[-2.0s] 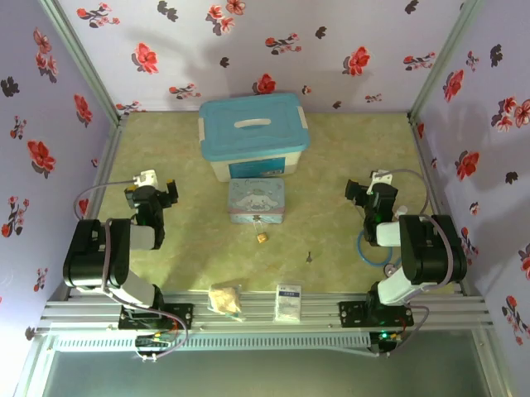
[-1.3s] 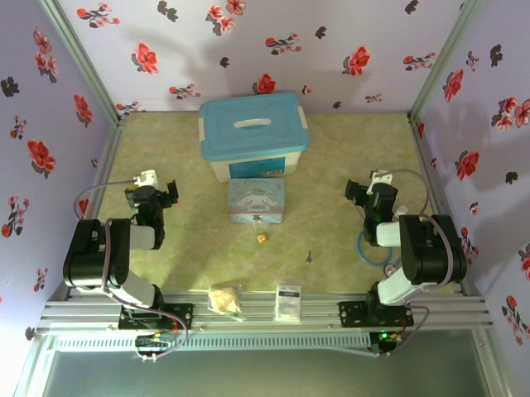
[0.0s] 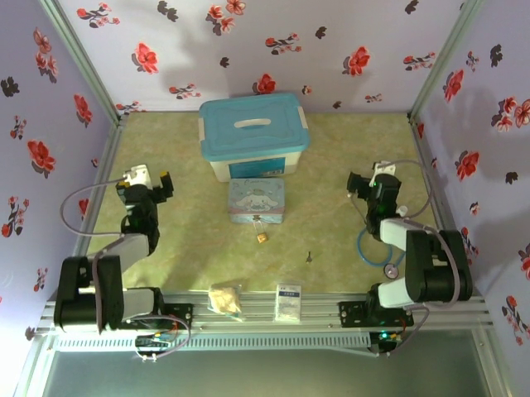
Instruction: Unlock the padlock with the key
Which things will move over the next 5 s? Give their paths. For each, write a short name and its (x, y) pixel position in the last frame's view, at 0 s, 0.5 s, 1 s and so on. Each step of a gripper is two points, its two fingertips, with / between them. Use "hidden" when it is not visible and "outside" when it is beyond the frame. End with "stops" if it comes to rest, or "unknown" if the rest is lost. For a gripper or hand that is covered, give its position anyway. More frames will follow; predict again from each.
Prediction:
robot's left gripper: (130, 180)/(161, 173) (147, 181)/(168, 171) (199, 193)/(220, 186) (223, 222)/(245, 220) (241, 222)/(265, 224) (246, 222)/(270, 224) (247, 223)/(271, 223) (250, 220)/(274, 220) stops
robot's right gripper: (357, 174)/(386, 179) (360, 160)/(386, 172) (320, 193)/(346, 198) (299, 234)/(326, 233) (304, 255)/(323, 255) (306, 257)/(315, 257) (308, 260)/(314, 260) (312, 259)/(313, 259) (312, 261)/(319, 261) (313, 263)/(319, 263) (317, 262)/(317, 262)

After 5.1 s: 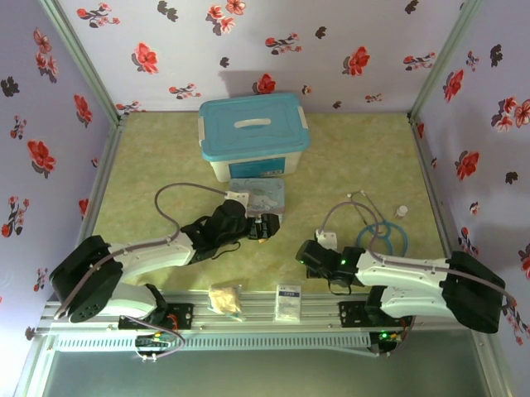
small silver key: hidden hidden hidden hidden hidden (276, 210) (267, 212) (263, 212) (262, 212) (262, 214) (264, 217)
robot's left gripper: (253, 219)/(277, 219) (254, 215)/(277, 216) (267, 222)/(282, 221) (276, 224)/(283, 224) (282, 223)/(282, 223) (257, 199)/(257, 199) (263, 202)/(263, 202) (266, 206)/(266, 206) stops
robot's right gripper: (318, 261)/(318, 261) (306, 249)/(306, 249) (290, 238)/(290, 238) (285, 233)/(285, 233) (280, 234)/(290, 229) (278, 210)/(297, 207) (271, 213)/(277, 210) (265, 213)/(269, 211) (266, 216)/(268, 214) stops

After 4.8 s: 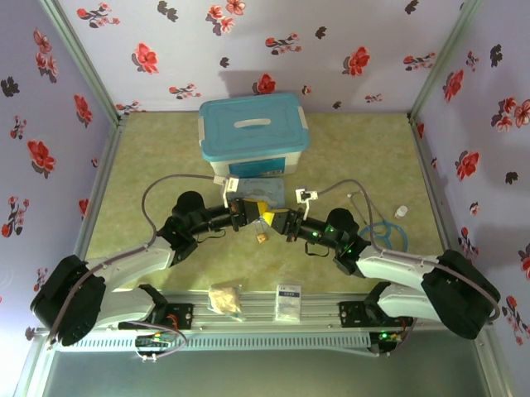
small silver key: (262, 215) (269, 220) (290, 228) (291, 229) (291, 233) (285, 241) (275, 242) (272, 240) (272, 238) stops
brass padlock: (261, 235) (261, 235) hidden hidden hidden hidden hidden hidden (262, 225) stops
robot's left gripper: (268, 205)/(268, 205) (249, 201)/(264, 203) (246, 231)/(268, 230) (255, 232)/(269, 230) (264, 235)/(268, 234) (266, 233)/(268, 233) (264, 233)/(266, 232) (267, 228)/(268, 227) (267, 226)/(268, 225) stops
robot's right gripper: (265, 215)/(265, 215) (273, 221)/(273, 221) (293, 229)/(293, 229) (295, 230)/(295, 230) (295, 233)/(295, 233) (291, 239)/(291, 239) (279, 243)/(279, 243) (276, 242)/(276, 242) (276, 237)/(276, 237) (274, 235)/(274, 235) (275, 233)/(275, 233)

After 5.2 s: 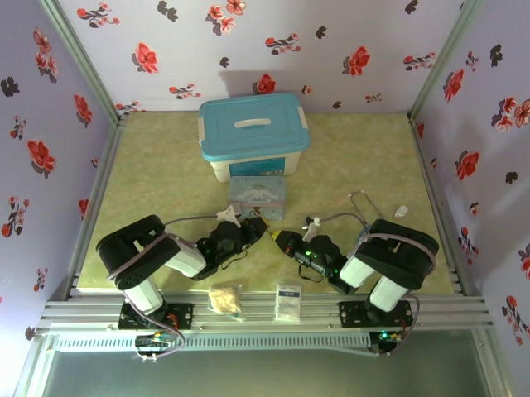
small silver key: (270, 234) (270, 233) (272, 229) (272, 229) (273, 234) (274, 238) (271, 232) (266, 228) (264, 227) (264, 225) (269, 220)
brass padlock: (262, 223) (262, 222) (262, 222) (261, 223) (261, 224) (257, 235) (253, 235) hidden hidden (250, 235) (250, 235)
robot's left gripper: (266, 222)/(268, 221) (267, 222)/(268, 221) (267, 220)/(268, 219) (267, 222)/(268, 221) (264, 227)/(269, 221) (260, 230)/(267, 222) (241, 225)/(252, 217) (257, 224)/(264, 216) (262, 221)/(264, 217) (262, 217)/(262, 217) (260, 202)/(260, 202)
robot's right gripper: (275, 233)/(275, 233) (274, 233)/(274, 233) (276, 228)/(276, 228) (276, 227)/(276, 227) (275, 230)/(275, 230) (279, 235)/(279, 235) (276, 231)/(276, 231) (268, 226)/(268, 226) (268, 224)/(268, 224) (267, 223)/(267, 223) (276, 215)/(286, 218)

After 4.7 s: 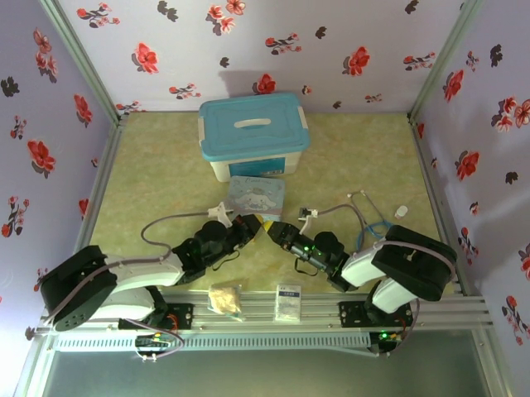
small silver key: (263, 225) (272, 217) (274, 209) (271, 204) (269, 202) (267, 201) (267, 201) (267, 202) (267, 203) (277, 209) (282, 215)
robot's left gripper: (262, 217)/(262, 217) (262, 202)/(262, 202) (273, 194)/(273, 194) (273, 191)/(273, 191) (269, 189)/(269, 189) (269, 188)/(269, 188) (269, 189)/(269, 189) (269, 190)/(269, 190) (263, 187)/(267, 189) (238, 210)/(252, 208) (240, 232)/(255, 232)
robot's right gripper: (266, 223)/(269, 225) (279, 213)/(289, 212) (276, 213)/(282, 207) (273, 209)/(275, 204) (268, 209)/(269, 206) (269, 204)/(271, 200) (269, 203)/(270, 202) (269, 202)/(269, 202) (270, 203)/(270, 203) (281, 209)/(281, 209) (290, 217)/(290, 217)

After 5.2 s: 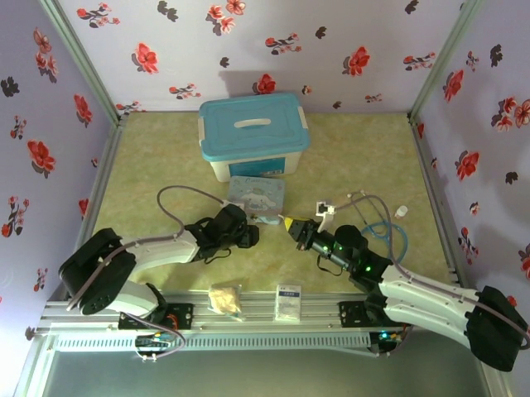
small silver key: (282, 218) (281, 220) (280, 222) (279, 223) (281, 224) (283, 225) (279, 235) (272, 243) (270, 237) (268, 231) (267, 228)
brass padlock: hidden hidden hidden (262, 232) hidden hidden hidden hidden hidden (258, 219) (258, 218)
robot's left gripper: (243, 232)/(256, 232) (247, 233)/(256, 233) (251, 232)/(260, 232) (254, 230)/(259, 230) (253, 233)/(266, 233) (260, 232)/(266, 232) (256, 231)/(259, 230) (259, 226)/(261, 225) (260, 224)/(262, 222) (261, 220)/(262, 218) (261, 219)/(262, 217)
robot's right gripper: (288, 219)/(288, 219) (286, 223)/(286, 223) (284, 224)/(284, 224) (284, 224)/(284, 224) (287, 226)/(287, 226) (290, 226)/(290, 226) (288, 236)/(288, 236) (273, 244)/(273, 244) (274, 237)/(274, 237) (272, 230)/(272, 230) (271, 228)/(271, 228)

